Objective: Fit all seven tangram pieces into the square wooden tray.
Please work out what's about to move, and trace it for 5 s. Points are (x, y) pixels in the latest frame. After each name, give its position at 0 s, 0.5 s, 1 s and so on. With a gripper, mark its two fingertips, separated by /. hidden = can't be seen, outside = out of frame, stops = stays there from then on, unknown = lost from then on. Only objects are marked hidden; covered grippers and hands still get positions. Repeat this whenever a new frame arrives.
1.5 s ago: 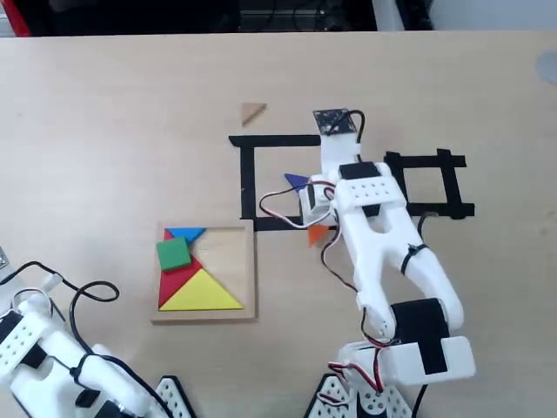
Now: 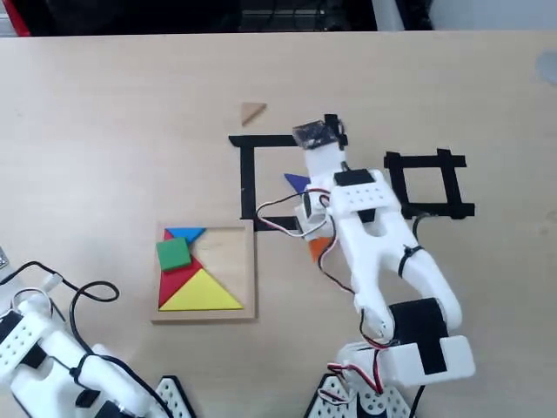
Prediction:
orange parallelogram: (325, 246) (322, 248) (320, 251) (319, 253) (319, 251) (320, 250) (339, 255) (335, 253) (320, 250) (301, 249) (290, 251)
left gripper: (45, 320)/(52, 315) (45, 320)/(52, 315) (45, 320)/(52, 315) (45, 320)/(52, 315) (45, 320)/(52, 315) (45, 320)/(52, 315) (45, 320)/(52, 315) (45, 320)/(52, 315) (45, 320)/(52, 315) (50, 313)/(57, 308) (52, 309)/(59, 305)
right gripper: (319, 236)/(343, 229) (315, 239)/(340, 230) (311, 242)/(337, 231) (308, 245)/(334, 232) (308, 247)/(333, 234) (309, 249)/(332, 238) (326, 255)/(346, 245) (321, 253)/(343, 244) (307, 249)/(328, 239) (287, 248)/(307, 237) (275, 250)/(295, 238)

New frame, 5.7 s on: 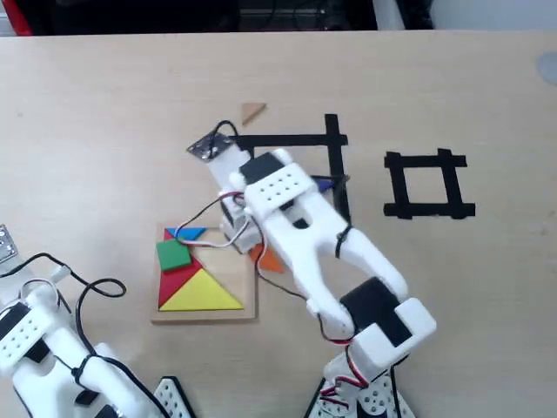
orange parallelogram: (266, 258) (238, 274) (232, 278) (234, 288) (235, 291) (235, 289) (235, 286) (235, 284) (234, 278) (233, 275) (233, 274)
left gripper: (50, 311)/(57, 307) (50, 311)/(57, 307) (50, 311)/(57, 307) (50, 311)/(57, 307) (50, 311)/(57, 307) (38, 326)/(44, 320) (35, 329)/(41, 323) stops
right gripper: (253, 255)/(272, 244) (226, 267)/(246, 258) (219, 269)/(240, 261) (216, 270)/(241, 260) (209, 271)/(233, 257) (216, 304)/(238, 285) (223, 315)/(241, 295) (222, 309)/(240, 290) (217, 301)/(237, 282) (215, 298)/(235, 278) (218, 288)/(237, 269)

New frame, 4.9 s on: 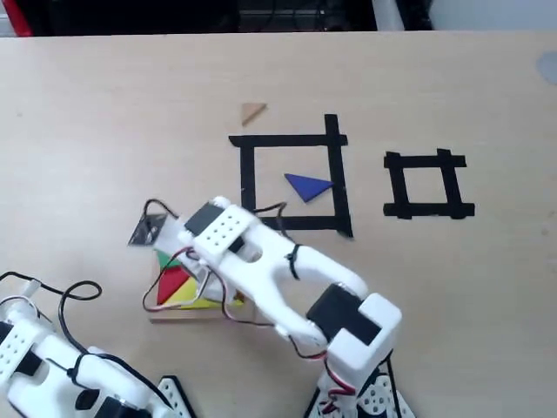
orange parallelogram: (233, 274) (233, 272) (232, 272) (238, 280) (247, 287) (252, 288) (252, 288) (249, 290) stops
green square: (172, 254) (172, 254) (172, 254) (177, 256) (182, 264) (185, 270) (185, 270) (182, 276) (179, 280) hidden hidden
square wooden tray: (203, 270) (203, 270) (203, 270) (207, 272) (215, 279) (220, 284) (220, 284) (217, 288) stops
large red triangle: (174, 269) (174, 269) (174, 269) (179, 272) (186, 280) (190, 286) (190, 286) (187, 292) stops
large yellow triangle: (200, 294) (200, 294) (200, 294) (205, 297) (214, 305) (218, 310) (218, 310) (218, 314) stops
small light blue triangle: hidden hidden (185, 234) hidden hidden hidden hidden hidden (186, 258) hidden hidden
right gripper: (220, 292)/(238, 273) (211, 273)/(229, 254) (208, 264)/(226, 246) (214, 273)/(230, 254) (216, 278)/(232, 258) (214, 276)/(231, 256) (214, 277)/(231, 257) (204, 267)/(219, 249) (190, 261)/(202, 245) (170, 276)/(178, 264) (156, 298)/(162, 288)

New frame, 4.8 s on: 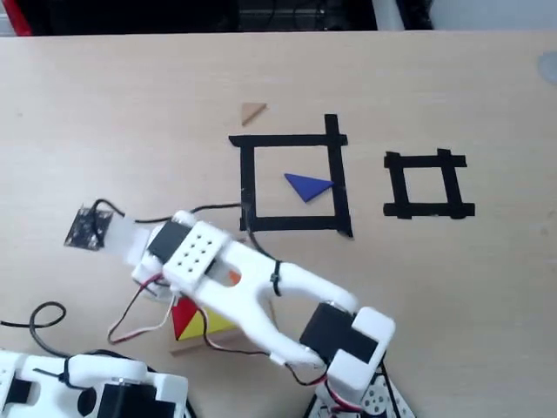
green square: hidden hidden hidden hidden (199, 263) (199, 263) (199, 263) (201, 264) (200, 263) (201, 264) (211, 265)
left gripper: outside outside outside outside (123, 244)/(132, 244) (175, 245)/(184, 247) (182, 253)/(191, 254) (193, 258)/(202, 260) (181, 252)/(190, 253) (183, 253)/(191, 255) (188, 256)/(197, 258)
right gripper: (158, 293)/(164, 282) (155, 305)/(160, 296) (173, 291)/(179, 283) (224, 241)/(231, 235) (283, 217)/(291, 213) (317, 236)/(326, 232) stops

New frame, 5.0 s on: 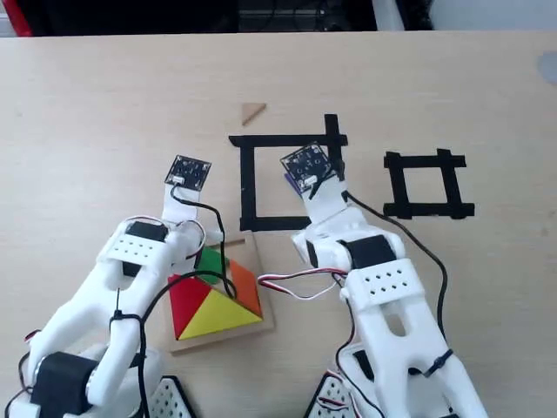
green square: (211, 265) (222, 269) (224, 270) (224, 270) (224, 271) (224, 271) (224, 271) hidden hidden hidden hidden
left gripper: (188, 256)/(197, 258) (201, 264)/(209, 267) (201, 254)/(209, 257) (204, 257)/(213, 260) (209, 263)/(217, 267) (214, 269)/(222, 273) (218, 268)/(226, 273) (233, 282)/(241, 287) (235, 286)/(243, 291) (242, 282)/(250, 287) (243, 285)/(250, 290)
right gripper: (316, 239)/(325, 236) (316, 239)/(325, 236) (316, 239)/(325, 236) (316, 239)/(325, 236) (316, 239)/(325, 236) (316, 239)/(325, 236) (316, 239)/(325, 236) (316, 239)/(325, 236) (318, 239)/(326, 236) (331, 237)/(339, 234) (331, 237)/(339, 234)

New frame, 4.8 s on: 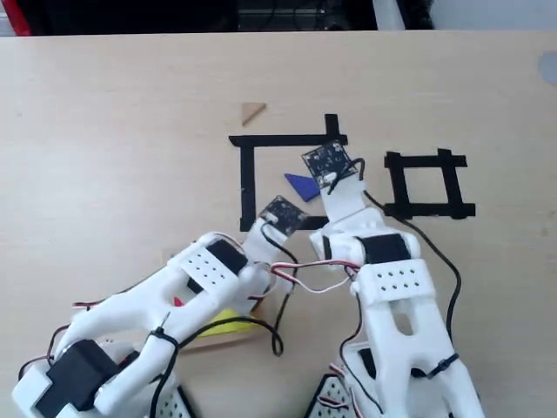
orange parallelogram: (247, 286) (251, 290) (255, 293) (261, 292) (266, 292) (266, 291) (265, 290) (265, 290) (262, 293) stops
square wooden tray: (218, 291) (220, 291) (224, 292) (231, 295) (236, 297) (236, 297) (237, 297) (236, 298) (233, 303) stops
large red triangle: (188, 294) (190, 295) (194, 295) (200, 297) (205, 298) (205, 298) (205, 298) (205, 299) (203, 307) stops
large yellow triangle: (218, 316) (221, 317) (225, 317) (231, 319) (236, 320) (236, 320) (237, 320) (237, 321) (237, 326) stops
small light blue triangle: hidden hidden hidden hidden hidden hidden (207, 261) (206, 263) (199, 271) stops
left gripper: (244, 285)/(251, 290) (243, 285)/(250, 290) (244, 284)/(251, 290) (253, 278)/(260, 284) (247, 270)/(254, 275) (177, 255)/(185, 257) (119, 251)/(127, 251) (109, 286)/(118, 285) (110, 286)/(118, 286) (111, 287)/(120, 286) (85, 300)/(94, 298)
right gripper: (331, 237)/(339, 234) (331, 237)/(339, 234) (332, 236)/(341, 233) (341, 232)/(349, 230) (343, 229)/(351, 227) (320, 233)/(328, 230) (294, 238)/(303, 233) (263, 245)/(271, 239) (250, 258)/(258, 253) (241, 260)/(248, 254) (240, 271)/(246, 264)

